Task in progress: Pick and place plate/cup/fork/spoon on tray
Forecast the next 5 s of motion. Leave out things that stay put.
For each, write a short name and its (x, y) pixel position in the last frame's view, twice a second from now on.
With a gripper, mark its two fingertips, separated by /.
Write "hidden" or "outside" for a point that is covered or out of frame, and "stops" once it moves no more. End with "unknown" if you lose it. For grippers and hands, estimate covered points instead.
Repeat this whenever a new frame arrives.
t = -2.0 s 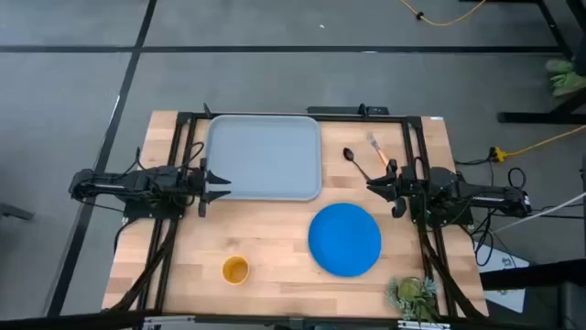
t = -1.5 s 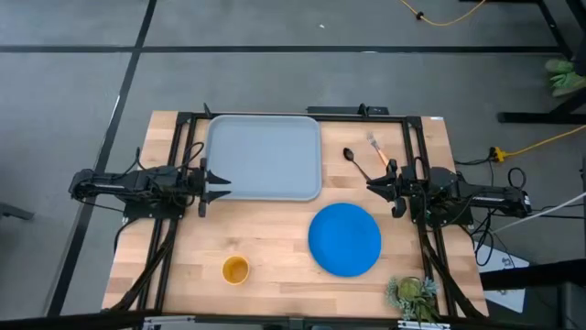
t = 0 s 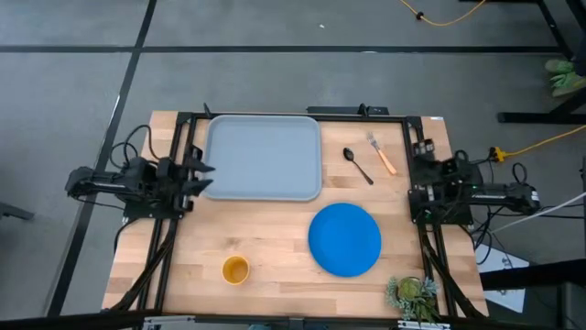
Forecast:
yellow cup: (235, 270) (235, 270) (235, 270) (236, 277) (241, 298) (243, 307) stops
robot's left gripper: (216, 171)/(214, 181) (247, 202)/(243, 212) (240, 235)/(234, 244) (238, 248)/(234, 257) (240, 245)/(237, 254) (241, 251)/(238, 261) (243, 272)/(239, 282) (248, 281)/(246, 291) (247, 284)/(246, 294) stops
robot's right gripper: (411, 163)/(410, 158) (377, 171)/(376, 167) (361, 181)/(361, 177) (360, 183)/(359, 179) (358, 183)/(358, 180) (358, 180)/(358, 177) (358, 184)/(358, 181) (357, 186)/(357, 183) stops

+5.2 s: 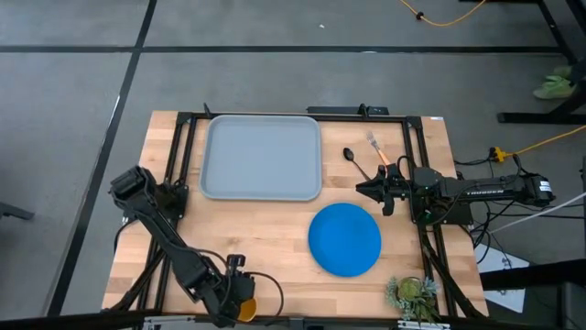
yellow cup: (243, 307) hidden (277, 159) (256, 136) (234, 121) (231, 131) (227, 129) stops
robot's left gripper: (248, 287)/(247, 298) (252, 284)/(252, 286) (279, 190)/(279, 190) (259, 104)/(259, 104) (227, 123)/(227, 123) (223, 122)/(223, 122) (223, 122)/(224, 123) (223, 122)/(224, 123) (221, 120)/(222, 122) (219, 120)/(223, 124) (216, 112)/(221, 116)

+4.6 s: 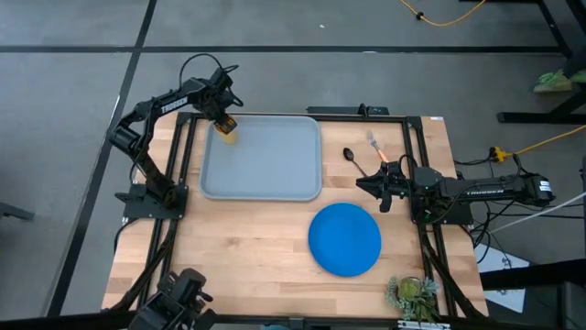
robot's left gripper: (218, 119)/(223, 124) (215, 108)/(220, 112) (238, 137)/(238, 142) (248, 174)/(247, 180) (252, 180)/(251, 187) stops
robot's right gripper: (357, 184)/(357, 181) (356, 185)/(357, 182) (356, 184)/(357, 181) (356, 184)/(357, 181) (397, 188)/(394, 183) (368, 191)/(370, 189) (371, 205)/(373, 203) (367, 207)/(369, 206) (367, 210)/(369, 209) (365, 213)/(367, 212) (362, 219)/(364, 218)

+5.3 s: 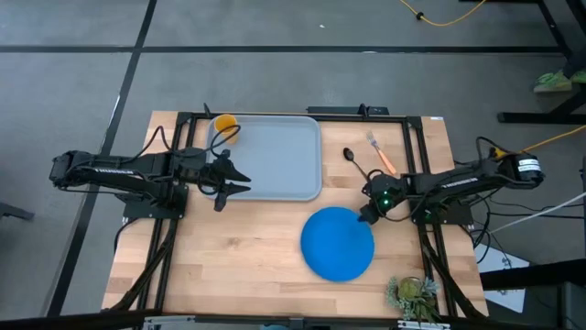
blue plate: (338, 244) (312, 221) (289, 179) (275, 160) (273, 155) (274, 153) (271, 159) (270, 159) stops
robot's right gripper: (359, 221)/(359, 221) (337, 205)/(337, 205) (326, 155)/(326, 155) (299, 141)/(299, 141) (299, 138)/(299, 138) (303, 143)/(303, 143) (299, 148)/(299, 148) stops

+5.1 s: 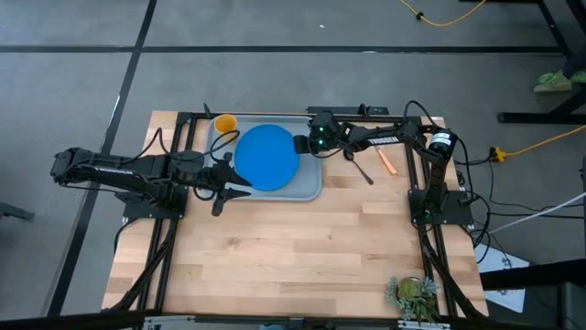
robot's right gripper: (295, 147)/(296, 147) (295, 148)/(295, 148) (294, 148)/(295, 148) (293, 146)/(294, 146) (293, 146)/(294, 146) (292, 148)/(294, 148) (290, 153)/(291, 152) (313, 144)/(314, 143) (362, 140)/(364, 140) (370, 144)/(372, 143) (380, 150)/(382, 150)

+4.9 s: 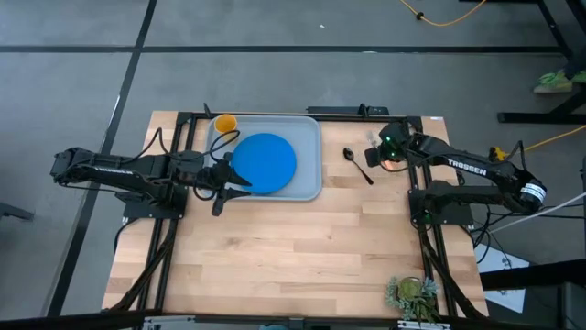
robot's right gripper: (379, 151)/(381, 150) (382, 150)/(384, 149) (380, 152)/(386, 151) (378, 158)/(384, 156) (377, 159)/(381, 158) (374, 158)/(379, 158) (374, 158)/(379, 158) (371, 156)/(375, 155) stops

